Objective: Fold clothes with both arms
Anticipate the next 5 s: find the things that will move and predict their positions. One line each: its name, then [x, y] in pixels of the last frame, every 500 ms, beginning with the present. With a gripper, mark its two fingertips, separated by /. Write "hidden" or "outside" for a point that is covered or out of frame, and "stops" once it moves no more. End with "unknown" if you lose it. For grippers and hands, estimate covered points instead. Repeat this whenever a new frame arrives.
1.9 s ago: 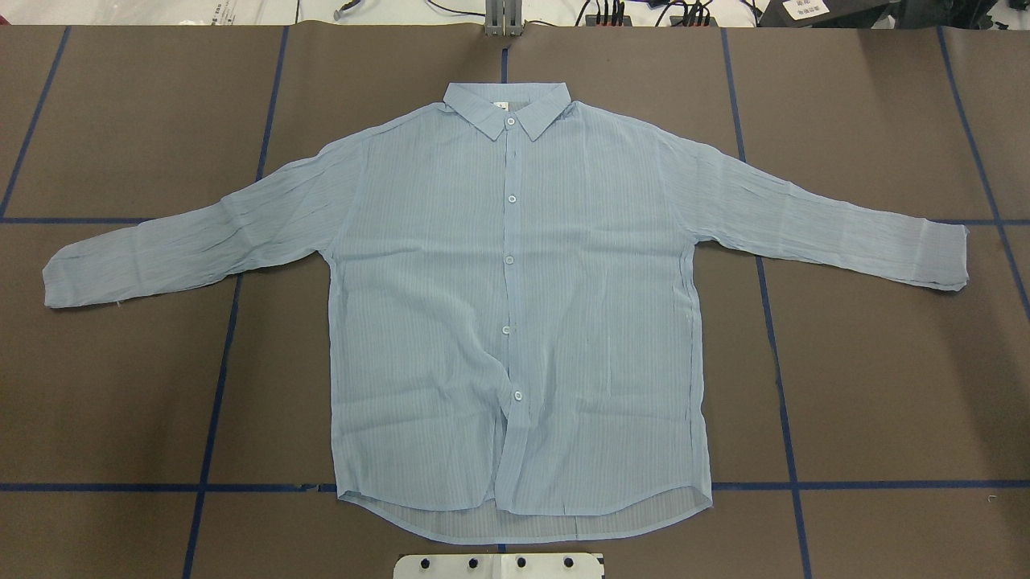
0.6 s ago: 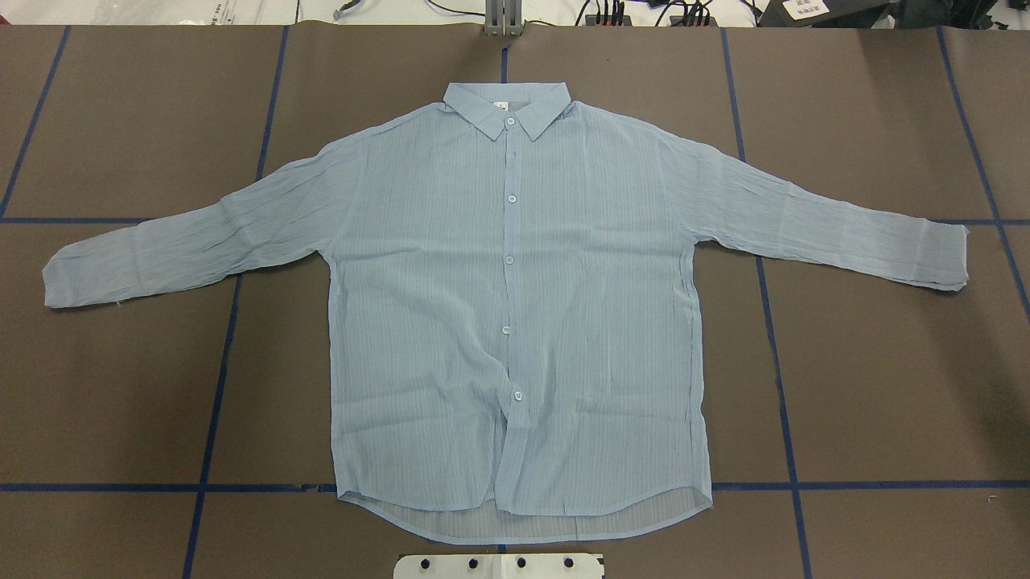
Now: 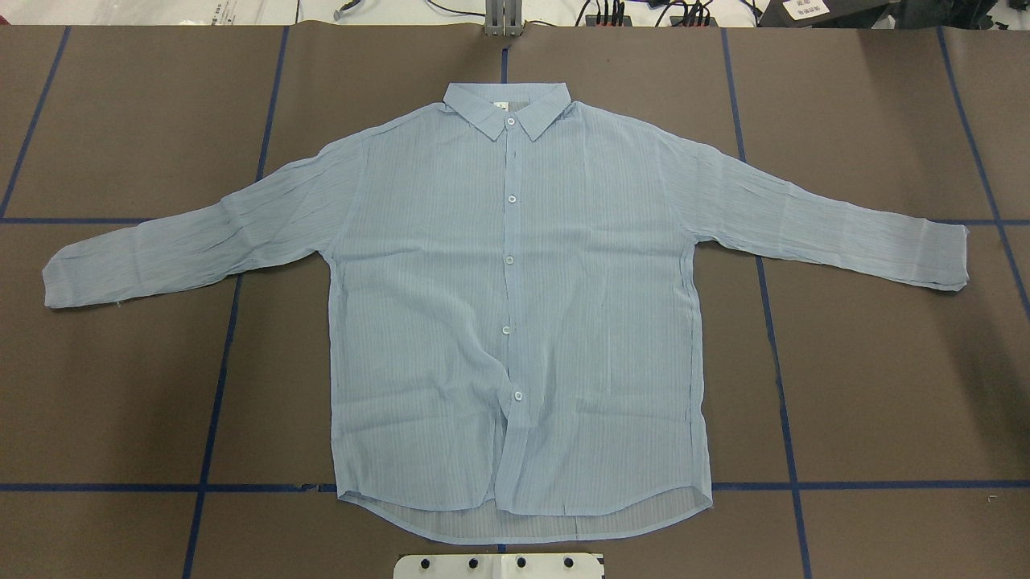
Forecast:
light blue button-up shirt: [510, 299] [510, 299] [510, 299] [510, 299] [510, 299] [510, 299] [510, 299] [510, 299] [500, 299] [486, 299] [478, 303]
robot's right gripper: outside [992, 240]/outside [961, 254]/[1011, 252] [943, 268]/[989, 266] [946, 274]/[976, 272] [942, 277]/[969, 275] [948, 277]/[957, 276] [947, 260]/[949, 260] [892, 206]/[893, 205] [759, 108]/[760, 108] [614, 92]/[616, 92]

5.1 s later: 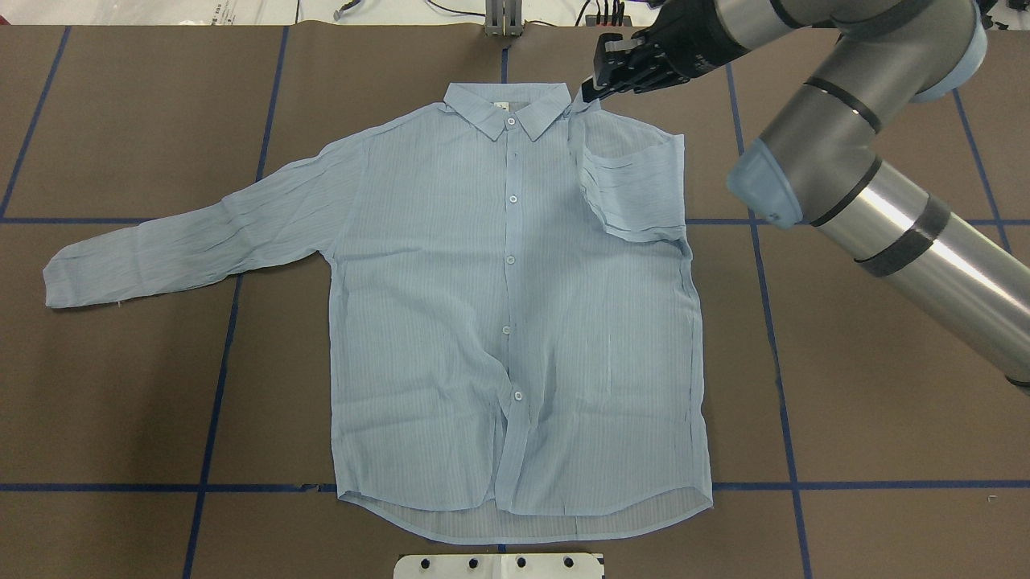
robot's left gripper: outside outside outside outside outside outside outside/[9, 268] [3, 265]/[57, 261] [19, 258]/[68, 256] [26, 260]/[69, 258] [28, 264]/[69, 262]
robot's right gripper: [587, 96]/[589, 96] [503, 141]/[505, 141] [426, 181]/[428, 181] [382, 214]/[416, 210] [378, 201]/[440, 199] [479, 181]/[542, 175] [593, 196]/[656, 186] [625, 199]/[690, 189] [631, 201]/[696, 192] stops

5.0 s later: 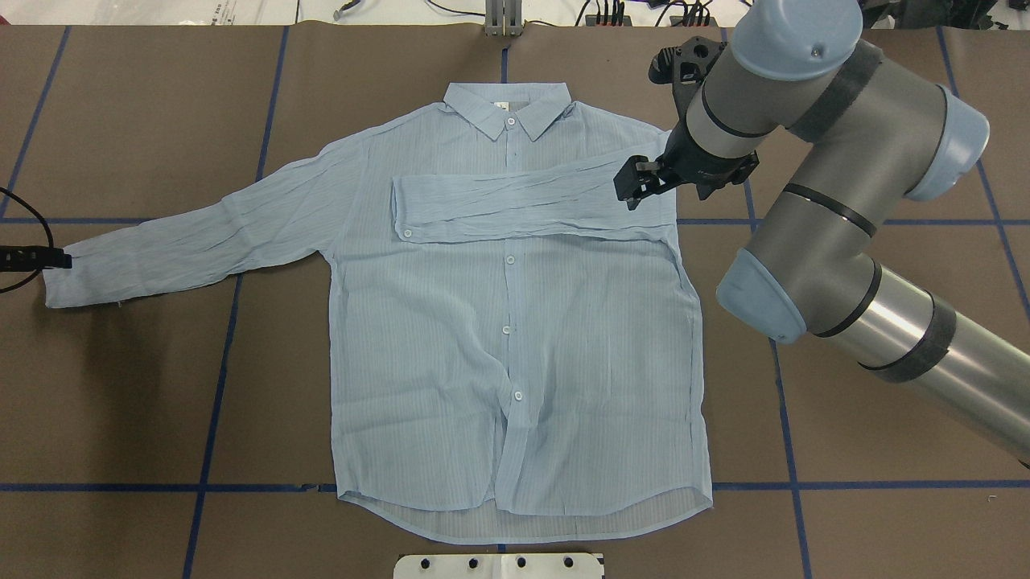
light blue button-up shirt: [473, 307] [473, 307] [473, 307] [473, 307] [474, 307] [478, 307] [492, 309] [504, 312] [513, 317] stops
robot's left gripper: [28, 263]/[68, 261] [38, 267]/[71, 266] [42, 267]/[69, 266] [49, 267]/[66, 266] [63, 263]/[63, 263] [99, 240]/[100, 240] [189, 161]/[190, 161] [336, 124]/[337, 124] [448, 75]/[448, 75] [485, 108]/[485, 108] [559, 172]/[559, 172]
robot's right gripper: [632, 204]/[696, 195] [632, 205]/[697, 196] [632, 204]/[696, 195] [633, 204]/[697, 194] [639, 198]/[703, 189] [692, 182]/[756, 174] [799, 182]/[862, 173] [873, 216]/[939, 209] [899, 222]/[967, 216] stops

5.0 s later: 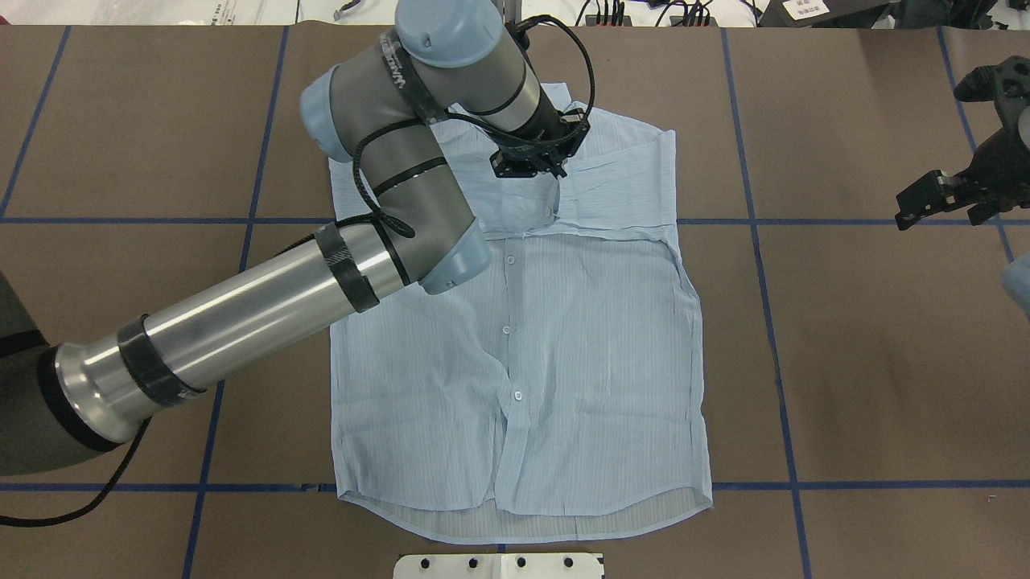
robot's left gripper: [557, 171]/[558, 171] [588, 184]/[589, 184] [589, 174]/[590, 174] [581, 180]/[611, 165] [541, 207]/[596, 184] [426, 254]/[487, 240] [316, 296]/[381, 287] [305, 301]/[370, 293] stops
robot's right gripper: [900, 224]/[968, 219] [898, 222]/[966, 217] [896, 220]/[963, 215] [890, 214]/[958, 210] [873, 210]/[939, 209] [812, 249]/[874, 253] [729, 349]/[793, 356] [677, 437]/[740, 442] [677, 455]/[731, 459] [679, 469]/[723, 471] [689, 473]/[702, 473]

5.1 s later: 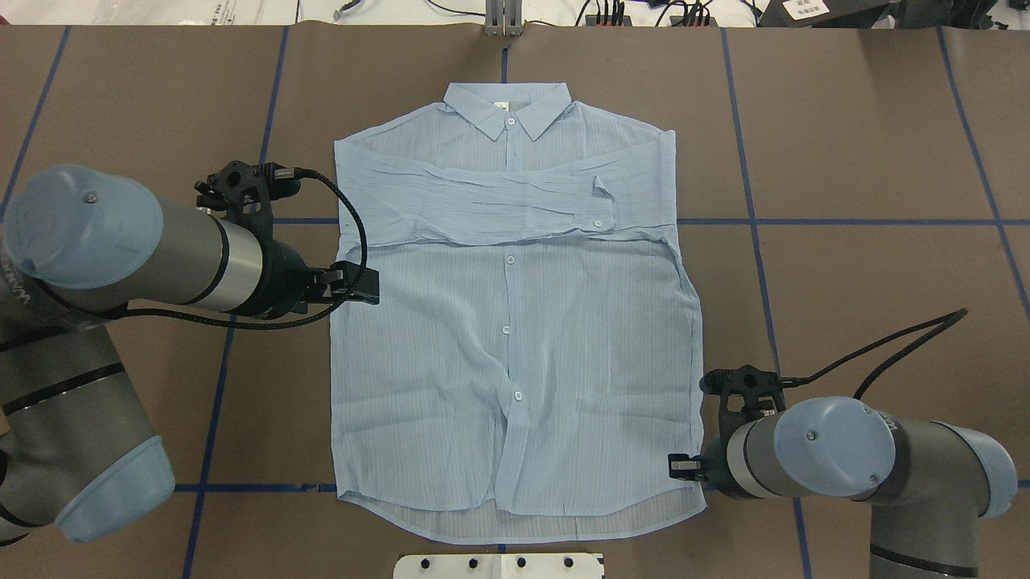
robot's left gripper: [310, 304]/[375, 296] [335, 405]/[400, 393] [318, 498]/[382, 483] [309, 489]/[362, 475] [324, 475]/[360, 465] [341, 470]/[373, 462] [334, 472]/[367, 464] [329, 479]/[361, 471] [345, 477]/[351, 476] [349, 470]/[350, 470] [334, 452]/[334, 451]
robot's right gripper: [692, 472]/[694, 472] [686, 466]/[686, 466] [688, 452]/[689, 452] [690, 449]/[690, 449] [691, 447]/[691, 447] [693, 443]/[694, 443] [694, 441]/[694, 441] [694, 441]/[695, 441] [696, 440]/[696, 440] [698, 430]/[698, 430] [705, 411]/[705, 411]

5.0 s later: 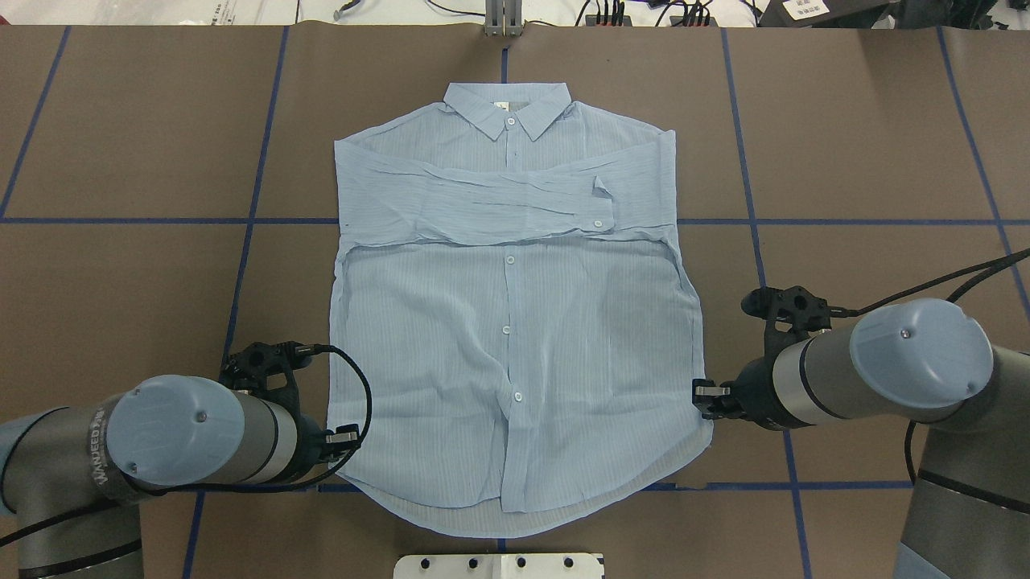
light blue button-up shirt: [515, 314] [515, 306] [513, 288] [513, 281] [512, 259] [512, 228] [512, 208] [512, 201] stops
robot's left gripper: [334, 452]/[335, 452] [322, 442]/[323, 442] [316, 440]/[317, 440] [324, 428]/[325, 428] [323, 360]/[324, 360] [311, 281]/[312, 280] [327, 202]/[328, 202] [339, 139]/[339, 138] [347, 124]/[347, 124] [350, 124]/[350, 124] [341, 129]/[341, 129]
robot's right gripper: [705, 411]/[705, 411] [711, 402]/[711, 402] [723, 390]/[723, 390] [728, 376]/[729, 376] [719, 324]/[719, 324] [693, 229]/[694, 229] [692, 129]/[692, 129] [674, 104]/[674, 104] stops

